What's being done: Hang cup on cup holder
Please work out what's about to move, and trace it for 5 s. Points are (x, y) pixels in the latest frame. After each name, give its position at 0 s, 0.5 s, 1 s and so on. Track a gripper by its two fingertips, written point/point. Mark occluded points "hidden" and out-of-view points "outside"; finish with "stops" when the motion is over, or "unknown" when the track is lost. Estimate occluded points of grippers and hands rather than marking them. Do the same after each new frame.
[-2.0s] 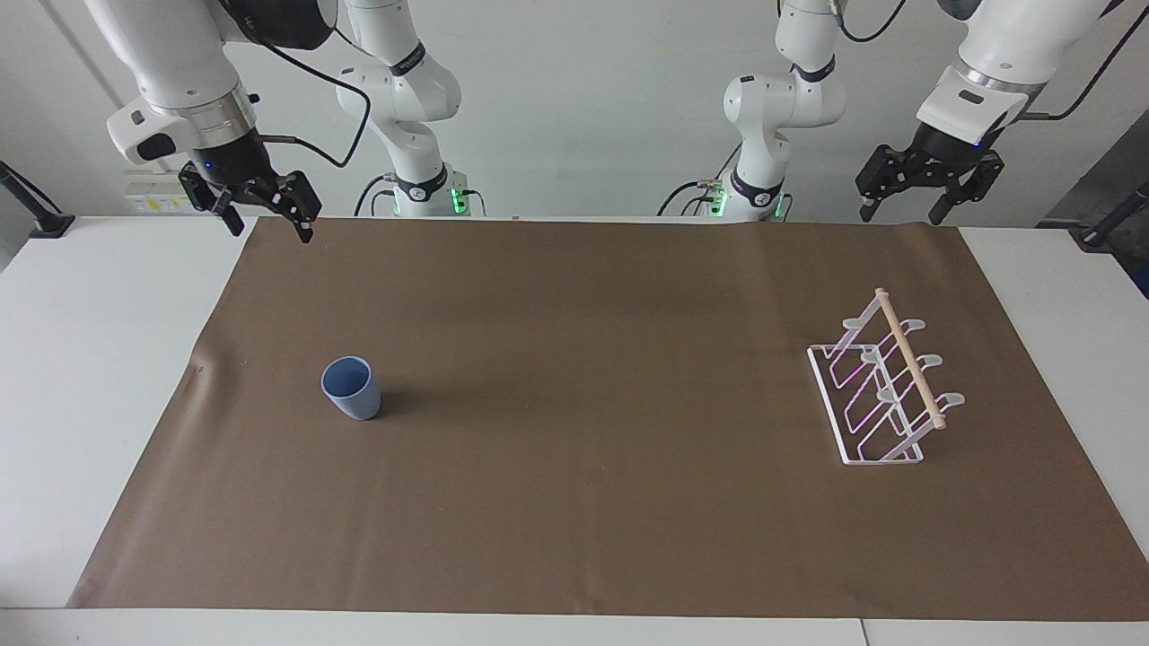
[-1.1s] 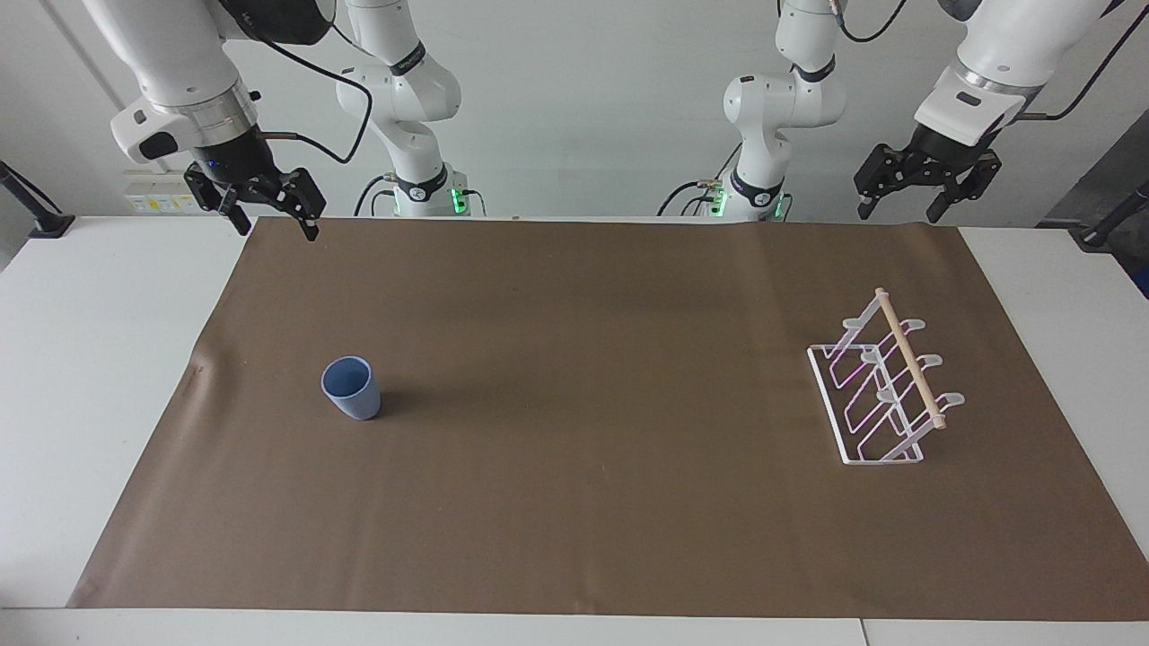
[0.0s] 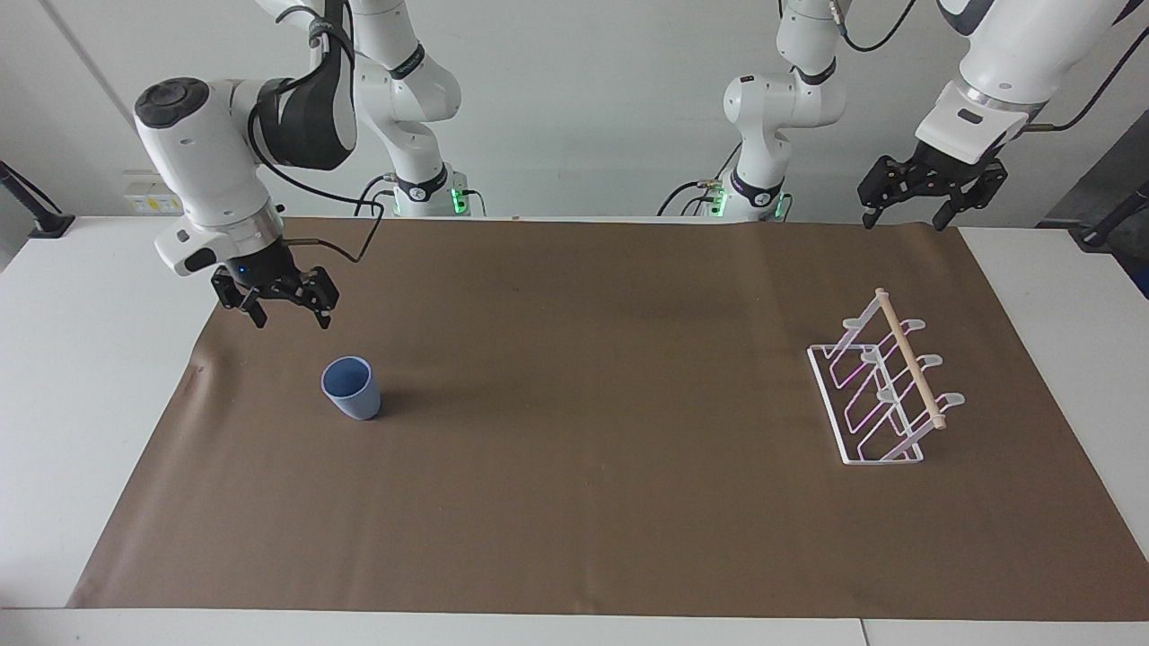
blue cup: (352, 388) (352, 388) (352, 388) (352, 388) (352, 388) (354, 386) (366, 371) (416, 338) (463, 305) (508, 272) (533, 255)
robot's left gripper: (871, 224)/(937, 225) (871, 225)/(936, 225) (869, 224)/(935, 225) (869, 224)/(934, 225) (870, 224)/(935, 225) (870, 225)/(935, 225) (870, 225)/(936, 225) (870, 224)/(936, 225) (870, 224)/(935, 225) (829, 217)/(887, 225) (790, 215)/(828, 217)
robot's right gripper: (266, 325)/(325, 325) (285, 381)/(342, 380) (303, 387)/(357, 381) (298, 387)/(352, 380) (310, 389)/(345, 384) (329, 386)/(331, 386) (347, 366)/(350, 365) (395, 340)/(397, 339) (444, 312)/(446, 310) (491, 276)/(491, 274) (517, 264)/(517, 263)

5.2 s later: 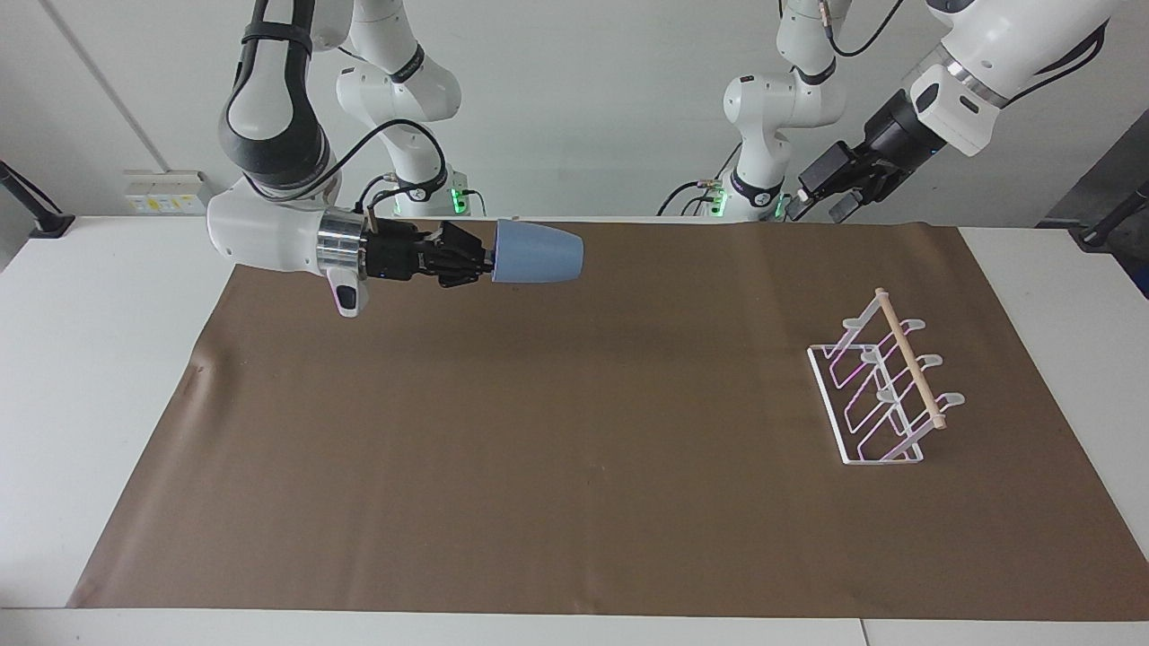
blue cup: (537, 253) (578, 244) (582, 244) (582, 244) (582, 244) (582, 244) (581, 244) (579, 243) (580, 248) (588, 255) (611, 268)
robot's left gripper: (773, 217)/(804, 212) (741, 224)/(746, 200) (699, 234)/(688, 195) (663, 248)/(646, 201) (636, 264)/(616, 213) (608, 281)/(589, 229) (590, 273)/(573, 225) (587, 272)/(572, 230) (589, 274)/(576, 235) (601, 282)/(588, 246) (632, 297)/(623, 264)
robot's right gripper: (530, 257)/(530, 256) (556, 257)/(556, 255) (560, 257)/(560, 256) (560, 258)/(560, 256) (560, 258)/(560, 257) (560, 258)/(560, 257) (560, 257)/(560, 255) (559, 256)/(559, 255) (557, 262)/(559, 248) (553, 265)/(557, 249) (504, 291)/(522, 273)

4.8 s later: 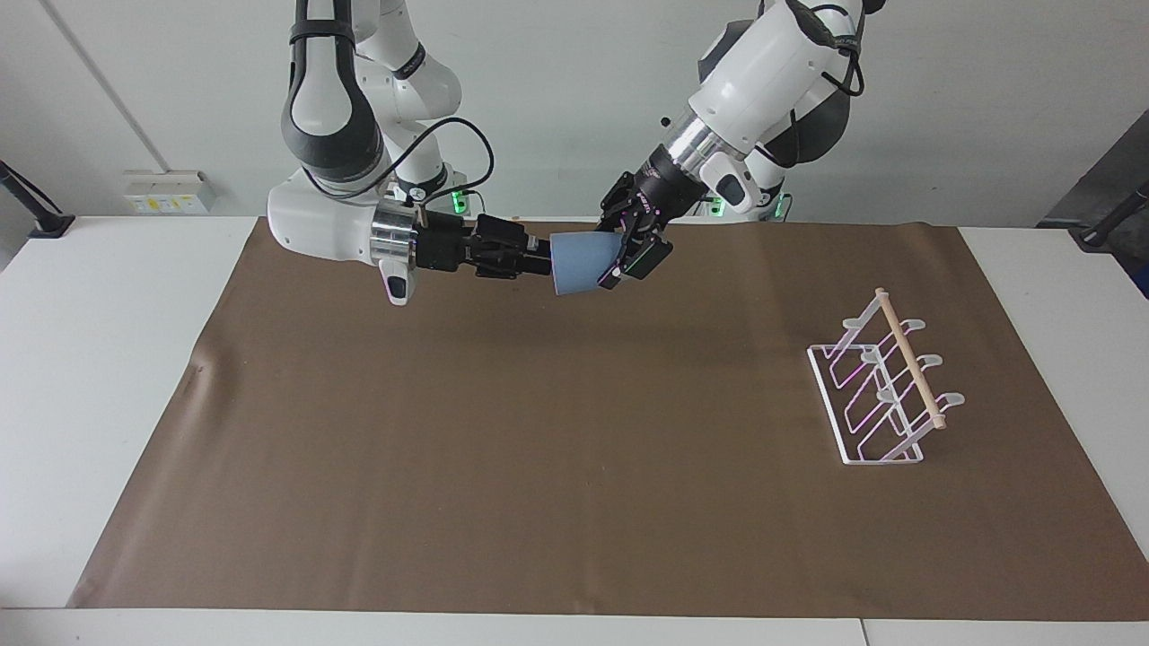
blue cup: (592, 260) (650, 285) (697, 301) (782, 329) (846, 352) (900, 369) (903, 381) (896, 384) (890, 386) (884, 390) (864, 411)
robot's left gripper: (613, 288)/(604, 253) (661, 308)/(656, 275) (731, 329)/(727, 297) (798, 351)/(799, 319) (858, 376)/(867, 343) (912, 389)/(917, 353) (918, 401)/(921, 366) (909, 404)/(913, 370) (903, 406)/(908, 372) (897, 408)/(903, 375) (892, 409)/(899, 370)
robot's right gripper: (527, 282)/(540, 264) (453, 305)/(488, 284) (391, 319)/(440, 303) (335, 317)/(393, 308) (285, 292)/(344, 291) (254, 254)/(317, 256) (214, 213)/(276, 219) (218, 218)/(279, 224) (224, 221)/(284, 230) (235, 228)/(300, 236) (234, 228)/(298, 236)

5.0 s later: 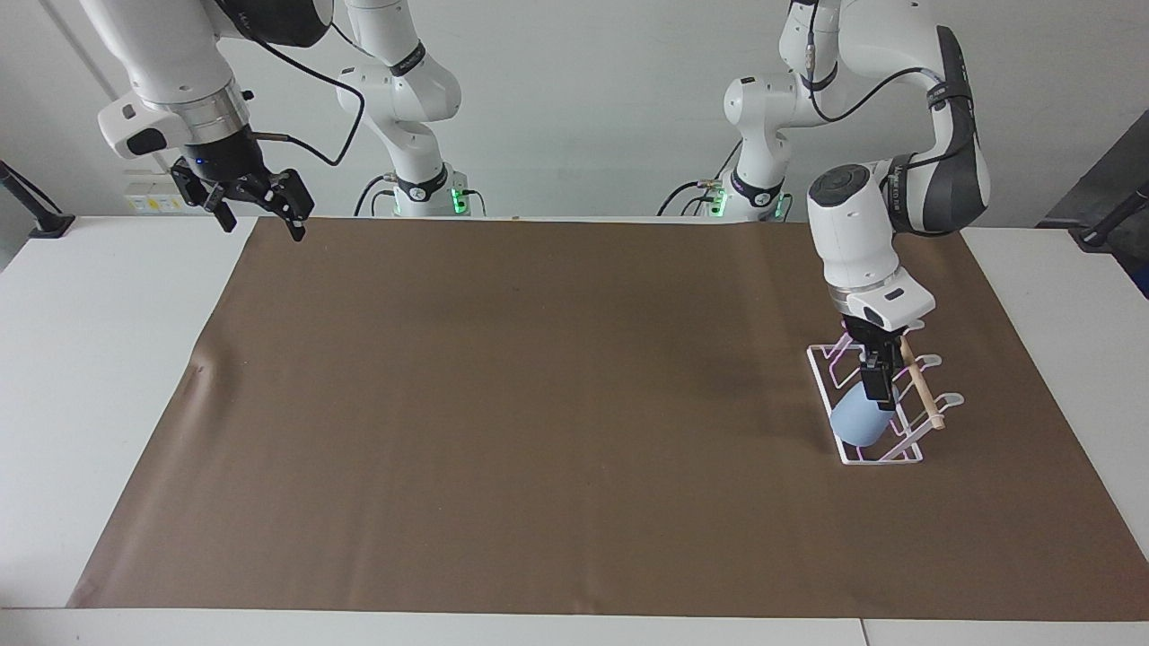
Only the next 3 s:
robot's left gripper: (892, 409)/(899, 370) (883, 400)/(893, 358) (859, 379)/(871, 337) (859, 336)/(882, 298) (847, 303)/(894, 276) (857, 265)/(918, 256) (881, 234)/(947, 234)

